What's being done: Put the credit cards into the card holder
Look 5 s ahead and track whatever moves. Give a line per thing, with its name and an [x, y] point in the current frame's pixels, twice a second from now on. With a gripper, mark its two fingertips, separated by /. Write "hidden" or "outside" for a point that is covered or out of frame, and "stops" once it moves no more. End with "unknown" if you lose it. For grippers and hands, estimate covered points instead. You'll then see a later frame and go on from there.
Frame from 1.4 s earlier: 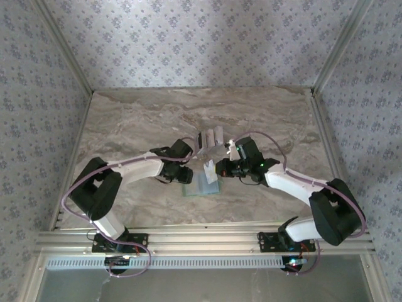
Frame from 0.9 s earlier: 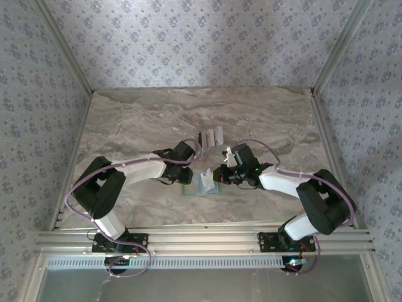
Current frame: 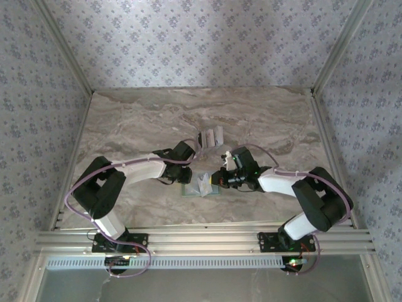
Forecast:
white patterned credit card: [205, 185] [202, 185] [200, 185] [197, 186] [194, 187] stops
robot's right gripper: [210, 182]/[210, 182] [208, 181]/[209, 181] [205, 180]/[206, 180] [202, 183]/[202, 183] [197, 185]/[198, 186] [196, 182]/[202, 182] [201, 174]/[210, 172] [204, 176]/[213, 173] stops

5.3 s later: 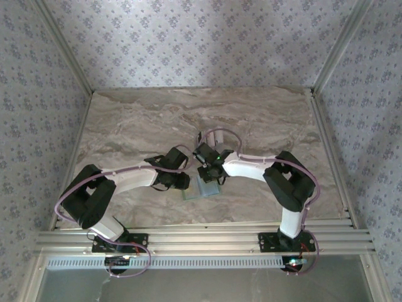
robot's right gripper: [206, 176]/[210, 174] [208, 176]/[208, 175] [207, 178]/[207, 178] [206, 172]/[207, 172] [199, 174]/[199, 174] [192, 178]/[198, 178] [190, 179]/[198, 178] [194, 181]/[204, 179] [194, 182]/[207, 179] [199, 180]/[216, 175] [194, 179]/[214, 172]

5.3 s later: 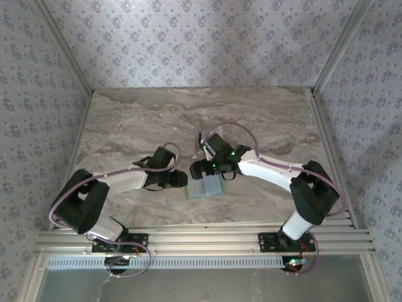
white patterned credit card: [219, 135] [219, 135] [219, 135] [219, 135] [219, 135] [220, 135] [224, 132] [223, 140] [217, 158] [210, 179] [210, 182]
robot's left gripper: [177, 183]/[185, 182] [164, 175]/[174, 173] [177, 152]/[187, 150] [179, 154]/[189, 151] [179, 154]/[189, 151] [179, 155]/[189, 153] [179, 155]/[189, 153] [176, 156]/[187, 153] [171, 173]/[184, 173] [174, 179]/[185, 180] [179, 174]/[191, 176]
robot's right gripper: [195, 172]/[215, 166] [215, 141]/[230, 141] [219, 128]/[226, 129] [221, 129]/[225, 129] [221, 128]/[222, 128] [222, 128]/[223, 128] [226, 125]/[226, 125] [232, 120]/[232, 120] [218, 152]/[218, 152] [212, 170]/[212, 170] [211, 174]/[212, 174]

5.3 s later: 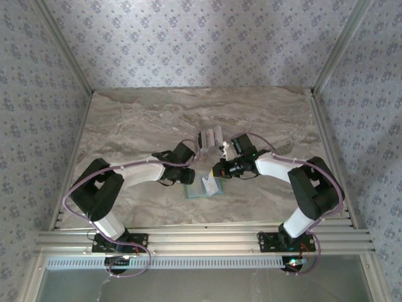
white patterned credit card: [210, 184] [209, 184] [207, 185] [202, 184] [199, 184] stops
robot's left gripper: [180, 176]/[190, 178] [181, 176]/[188, 178] [182, 176]/[188, 177] [182, 176]/[188, 178] [180, 178]/[190, 180] [182, 181]/[187, 181] [185, 185]/[188, 184] stops
robot's right gripper: [212, 175]/[212, 175] [210, 174]/[210, 174] [210, 177]/[210, 177] [203, 175]/[204, 175] [200, 175]/[201, 175] [200, 176]/[201, 176] [199, 176]/[199, 176] [198, 176]/[198, 176] [198, 176]/[198, 176] [193, 180]/[199, 180] [194, 180]/[204, 179]

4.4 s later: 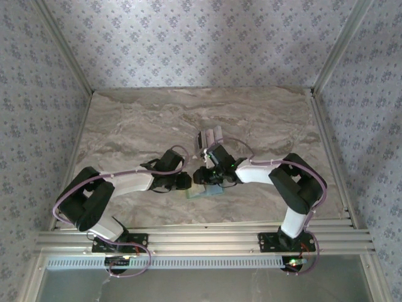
robot's left gripper: [186, 185]/[190, 184] [185, 185]/[191, 184] [182, 181]/[187, 181] [183, 184]/[186, 184] [183, 184]/[186, 184] [183, 184]/[186, 184] [183, 184]/[186, 184] [183, 184]/[186, 183] [180, 183]/[183, 183] [177, 182]/[180, 181] [182, 184]/[186, 183]
robot's right gripper: [194, 180]/[199, 180] [194, 180]/[204, 180] [202, 177]/[208, 176] [207, 172]/[214, 170] [206, 177]/[213, 174] [209, 176]/[210, 175] [199, 178]/[199, 178] [189, 182]/[193, 181] [183, 179]/[187, 179] [195, 169]/[199, 169] [209, 174]/[215, 172]

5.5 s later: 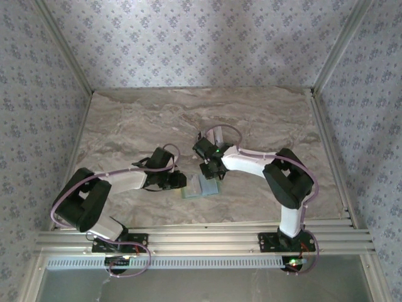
robot's left gripper: [182, 185]/[186, 184] [182, 185]/[186, 184] [182, 185]/[186, 184] [182, 185]/[186, 184] [182, 185]/[186, 184] [183, 184]/[186, 184] [183, 184]/[187, 184] [183, 184]/[187, 184] [183, 184]/[187, 184] [181, 183]/[185, 183] [174, 178]/[178, 177]
robot's right gripper: [209, 173]/[215, 171] [206, 170]/[213, 168] [208, 174]/[214, 171] [209, 175]/[214, 173] [210, 174]/[210, 174] [205, 173]/[206, 173] [206, 169]/[208, 168] [207, 168]/[207, 168] [200, 170]/[201, 170] [191, 168]/[192, 168] [186, 170]/[187, 170]

